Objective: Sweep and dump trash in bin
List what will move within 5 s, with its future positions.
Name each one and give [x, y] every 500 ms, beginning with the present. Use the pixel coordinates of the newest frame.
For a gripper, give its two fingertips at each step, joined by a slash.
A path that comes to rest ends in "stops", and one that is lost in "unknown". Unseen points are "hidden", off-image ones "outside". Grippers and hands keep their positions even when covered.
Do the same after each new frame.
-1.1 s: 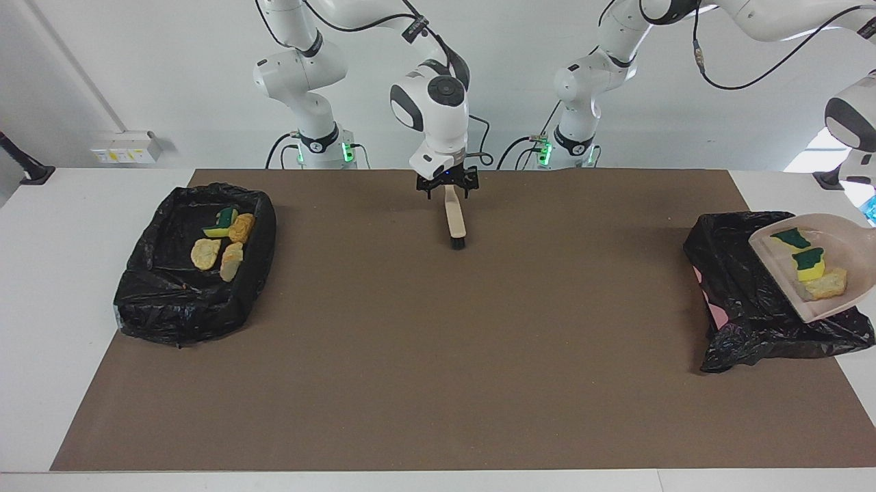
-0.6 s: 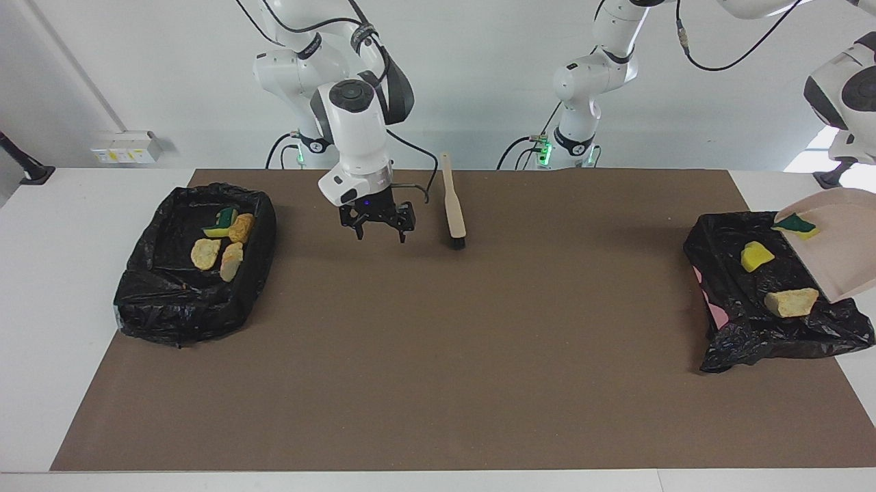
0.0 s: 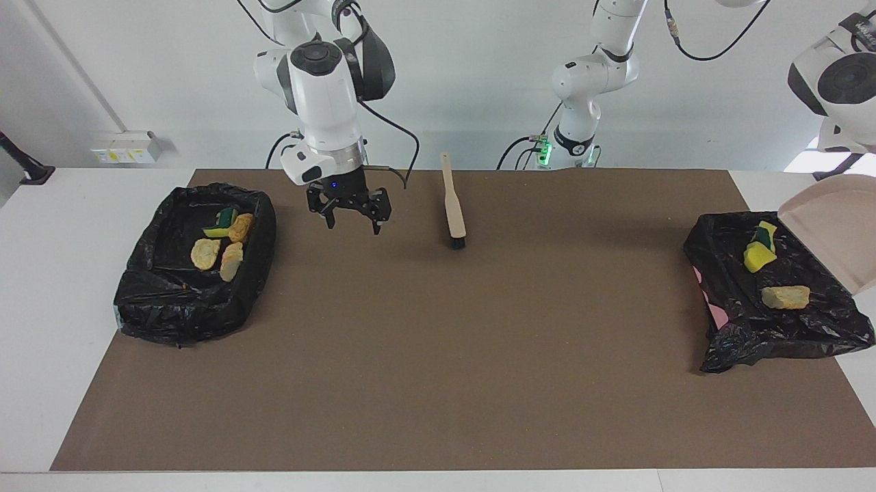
beige dustpan: [836, 227] [797, 247] [716, 275] [648, 277] [572, 284] [495, 299] [467, 317] [457, 321] stops
robot's left gripper: outside [850, 179]/[867, 187] [738, 207]/[755, 211] [645, 218]/[661, 219] [568, 213]/[582, 214] [492, 240]/[505, 241] [461, 262]/[474, 262] [452, 277]/[481, 277] [511, 287]/[552, 287] [582, 276]/[625, 277] [629, 244]/[674, 243]
robot's right gripper: [333, 227]/[375, 232] [243, 209]/[290, 214] [187, 139]/[238, 144] [193, 146]/[242, 151] [189, 145]/[239, 150] [191, 145]/[240, 150] [192, 145]/[241, 150] [192, 147]/[241, 150] stops

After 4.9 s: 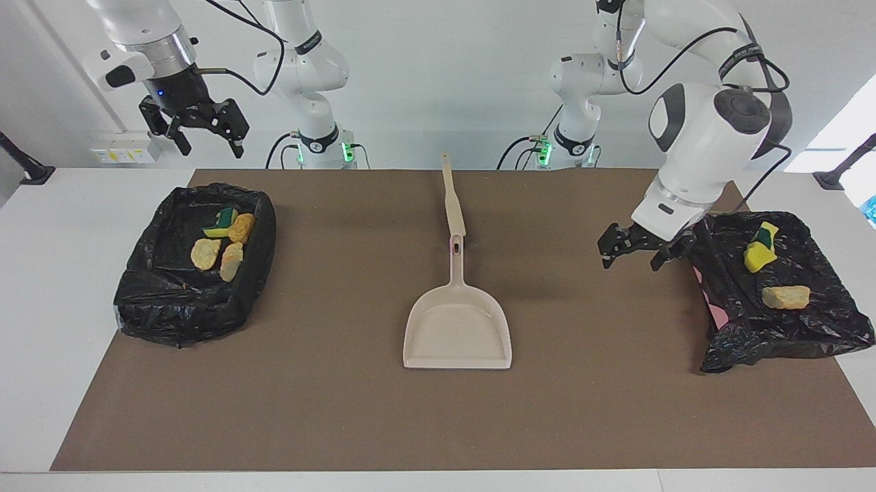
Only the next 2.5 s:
robot's left gripper: [626, 248]/[671, 248] [638, 224]/[684, 223] [666, 198]/[714, 197] [668, 188]/[716, 188] [665, 185]/[713, 186] [660, 183]/[708, 184]

